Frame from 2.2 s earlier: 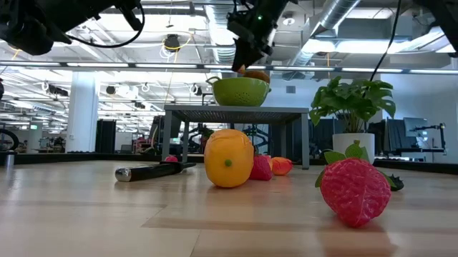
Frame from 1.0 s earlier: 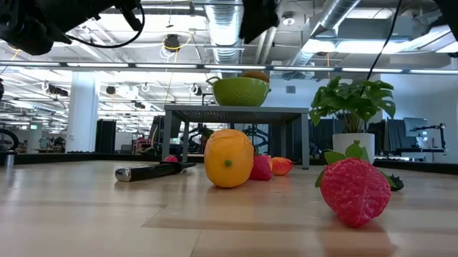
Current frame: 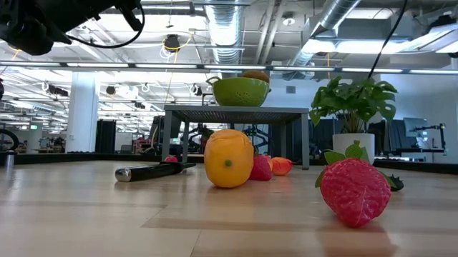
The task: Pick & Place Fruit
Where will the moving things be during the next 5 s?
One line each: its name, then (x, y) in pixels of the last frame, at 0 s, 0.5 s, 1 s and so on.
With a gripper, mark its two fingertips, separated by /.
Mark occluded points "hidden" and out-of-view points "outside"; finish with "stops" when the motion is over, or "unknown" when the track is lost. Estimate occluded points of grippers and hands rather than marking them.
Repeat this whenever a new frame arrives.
dark blackberry: (393, 183) (393, 183) (393, 183) (393, 183) (393, 183) (393, 183) (393, 183) (393, 183) (321, 107) (285, 87) (249, 66)
robot's right gripper: outside (320, 0)/(319, 1) (356, 19)/(355, 24) (329, 37)/(327, 41) (358, 123)/(355, 124) (406, 157)/(393, 162) (404, 202)/(388, 197) (398, 192)/(393, 191) (331, 115)/(328, 117) (212, 13)/(213, 15) (229, 52)/(231, 53)

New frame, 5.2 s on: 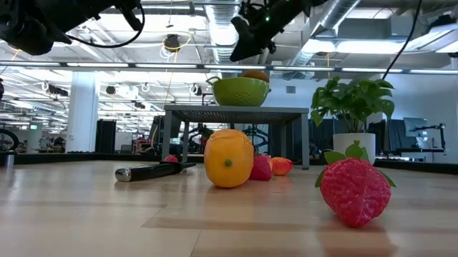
red-orange fruit: (280, 166) (280, 166) (280, 166) (280, 166) (280, 166) (280, 166) (280, 166) (280, 166) (281, 165) (265, 136) (225, 49)
robot's right gripper: (232, 61)/(234, 61) (232, 65)/(237, 67) (222, 34)/(228, 39) (237, 1)/(236, 12) (255, 25)/(252, 36) (289, 124)/(293, 125) (274, 141)/(281, 141) (279, 181)/(283, 175) (279, 179)/(281, 177) (261, 147)/(262, 145) (216, 44)/(218, 45)

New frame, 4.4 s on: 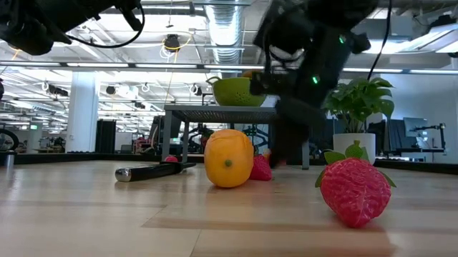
red-orange fruit: (275, 158) (224, 48) (228, 54) (232, 59) (235, 66) hidden hidden hidden hidden hidden hidden
robot's right gripper: (272, 167)/(272, 165) (221, 56)/(222, 57) (223, 48)/(227, 48) (231, 60)/(235, 62) (229, 64)/(235, 67) (226, 62)/(235, 66) (241, 56)/(248, 64) (232, 18)/(245, 37) (305, 95)/(323, 107) (314, 109)/(342, 120) (311, 141)/(348, 153)

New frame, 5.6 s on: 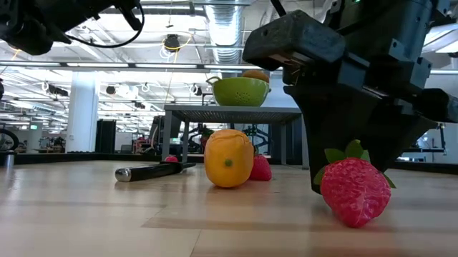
robot's right gripper: (329, 196)/(359, 199) (316, 193)/(344, 196) (320, 193)/(346, 194) (322, 192)/(346, 191) (319, 191)/(339, 190) (319, 191)/(337, 189) (323, 190)/(331, 189) (291, 148)/(297, 148) (231, 92)/(234, 93) (240, 63)/(242, 64) (247, 79)/(249, 79)

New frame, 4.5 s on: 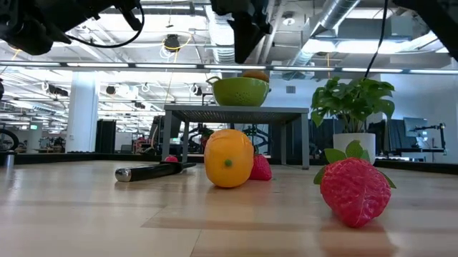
robot's right gripper: (240, 63)/(242, 64) (247, 79)/(249, 79) (239, 75)/(242, 76) (248, 75)/(253, 77) outside/(250, 2) outside outside (393, 8)/(393, 9) (400, 4)/(399, 5) stops

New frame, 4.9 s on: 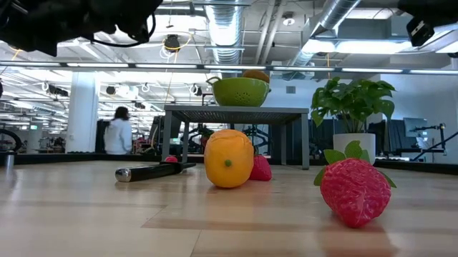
robot's left gripper: outside (172, 39)/(158, 30) (187, 73)/(180, 76) (175, 119)/(172, 124) (170, 131)/(165, 137) (175, 143)/(168, 151) (172, 155)/(166, 162) (175, 164)/(169, 170) (177, 168)/(173, 173) (177, 168)/(174, 172) (184, 147)/(181, 149)

